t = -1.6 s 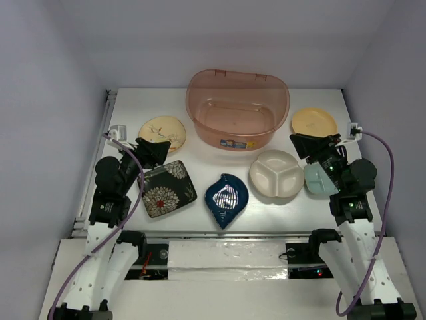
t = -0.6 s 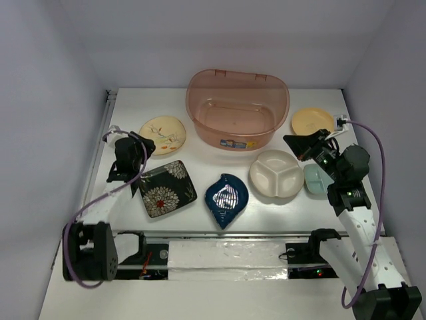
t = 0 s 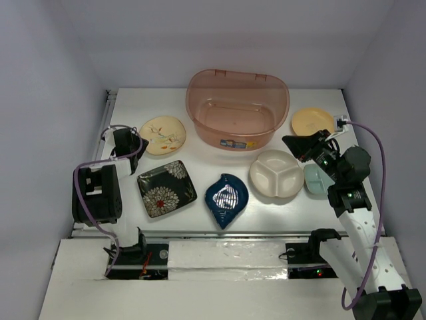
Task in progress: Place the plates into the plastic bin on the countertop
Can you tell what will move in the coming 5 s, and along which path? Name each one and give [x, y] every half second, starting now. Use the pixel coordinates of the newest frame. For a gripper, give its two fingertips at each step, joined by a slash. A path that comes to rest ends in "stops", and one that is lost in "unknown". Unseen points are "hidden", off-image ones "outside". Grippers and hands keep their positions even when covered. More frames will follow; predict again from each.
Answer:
cream plate with bird pattern: [162, 135] [162, 135] [162, 135] [159, 124] [185, 76] [231, 91] [241, 106] [240, 115] [239, 117] stops
left gripper: [146, 139]/[148, 143] [147, 141]/[149, 144] [148, 143]/[150, 145] [143, 135]/[145, 137] [164, 85]/[165, 88] [211, 87]/[212, 90] [224, 99]/[225, 101] [225, 104]/[226, 107] [224, 92]/[226, 97] [223, 66]/[226, 70] [189, 73]/[191, 76]
right gripper: [282, 139]/[284, 136] [282, 139]/[284, 136] [282, 139]/[284, 137] [281, 139]/[283, 137] [280, 138]/[282, 136] [280, 138]/[282, 136] [280, 139]/[282, 137] [280, 139]/[282, 137] [280, 139]/[282, 137] [278, 139]/[280, 137] [246, 151]/[248, 149]

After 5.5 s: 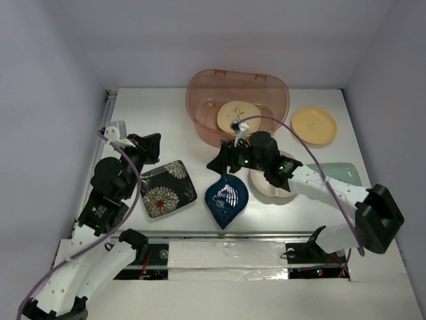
black square floral plate: [167, 189] [167, 189] [165, 190] [161, 191] [170, 175] [208, 117] [234, 106] [235, 116] [238, 116] stops
left gripper: [158, 133]/[160, 135] [155, 149]/[158, 151] [154, 150]/[158, 152] [151, 151]/[157, 153] [129, 155]/[145, 155] [127, 156]/[143, 155] [129, 155]/[146, 155] [130, 155]/[147, 155] [131, 155]/[148, 155] [131, 156]/[148, 156] [132, 158]/[142, 159]
right gripper: [207, 167]/[215, 165] [192, 173]/[203, 176] [183, 175]/[190, 178] [180, 178]/[183, 181] [189, 163]/[191, 165] [231, 115]/[232, 117] [254, 107]/[255, 109] [253, 115]/[255, 118] [255, 106]/[260, 112] [269, 87]/[272, 95] [310, 100]/[312, 109]

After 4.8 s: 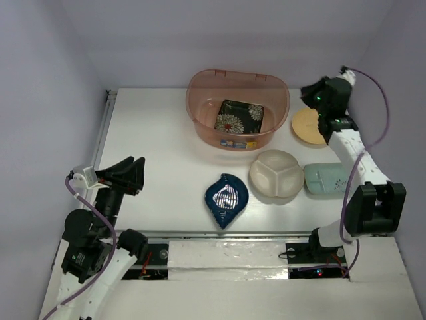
yellow round plate: [314, 126] [314, 126] [314, 126] [314, 126] [314, 126] [314, 126] [317, 117] [307, 63] [253, 81] [236, 104] [238, 112]
left gripper: [132, 157]/[144, 157] [130, 159]/[140, 161] [129, 162]/[137, 164] stops
right gripper: [301, 89]/[302, 98] [321, 113]/[323, 122] [334, 129]/[337, 139] [327, 133]/[330, 142] [321, 137]/[323, 145] [314, 140]/[316, 147] [319, 133]/[319, 138] [316, 87]/[316, 92] [269, 97]/[270, 100] [265, 117]/[267, 120] [297, 132]/[300, 135]

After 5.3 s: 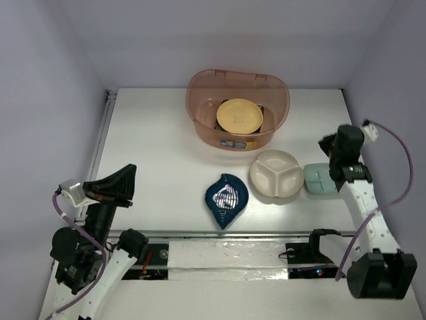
light green rectangular plate: [332, 179] [332, 179] [332, 178] [333, 175] [333, 168] [299, 133] [265, 99] [242, 101] [237, 115] stops
left gripper: [131, 164]/[136, 165] [132, 164]/[137, 166] [133, 165]/[139, 167] [134, 165]/[140, 167] [134, 165]/[141, 167] [135, 164]/[142, 165] [137, 162]/[143, 163] [137, 160]/[144, 161] stops
right gripper: [319, 141]/[322, 146] [325, 166]/[327, 179] [327, 178]/[328, 196] [327, 178]/[327, 189] [328, 173]/[328, 180] [300, 141]/[300, 146] [272, 109]/[273, 112] [252, 109]/[254, 111] [245, 115]/[252, 119] [247, 118]/[260, 125] [258, 133]/[267, 139]

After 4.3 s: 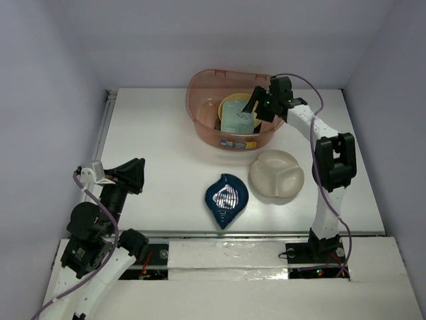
white divided plate: [277, 174] [277, 174] [277, 174] [277, 174] [277, 171] [277, 169] [277, 169] [274, 166] [286, 167] [277, 148] [257, 113]
left gripper: [137, 158]/[144, 159] [137, 158]/[143, 159] [136, 158]/[143, 160] [136, 159]/[142, 160] [135, 159]/[142, 160] [135, 160]/[142, 161] [133, 164]/[140, 166] [132, 165]/[139, 167] [132, 165]/[138, 167] [133, 163]/[139, 164] [134, 159]/[141, 160]
right gripper: [242, 111]/[256, 118] [253, 126]/[263, 132] [263, 141]/[270, 147] [272, 153]/[276, 159] [283, 157]/[287, 162] [293, 165]/[298, 170] [296, 174]/[300, 178] [294, 175]/[296, 177] [307, 175]/[309, 177] [299, 154]/[301, 156] [280, 118]/[282, 120]

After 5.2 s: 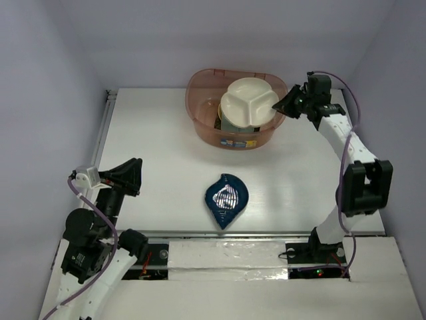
white divided plate: [250, 103] [243, 103] stops
dark blue shell-shaped plate: [226, 199] [226, 199] [226, 199] [226, 199] [226, 199] [226, 199] [226, 196] [224, 139] [224, 97] [227, 102] [218, 102]
right gripper: [272, 107]/[274, 109] [262, 103]/[266, 107] [258, 93]/[266, 100] [258, 100]/[270, 108] [248, 154]/[258, 160] [241, 188]/[249, 190] [242, 187]/[245, 189] [242, 133]/[244, 135] [243, 95]/[245, 97] [247, 98]/[249, 101] [245, 92]/[251, 99]

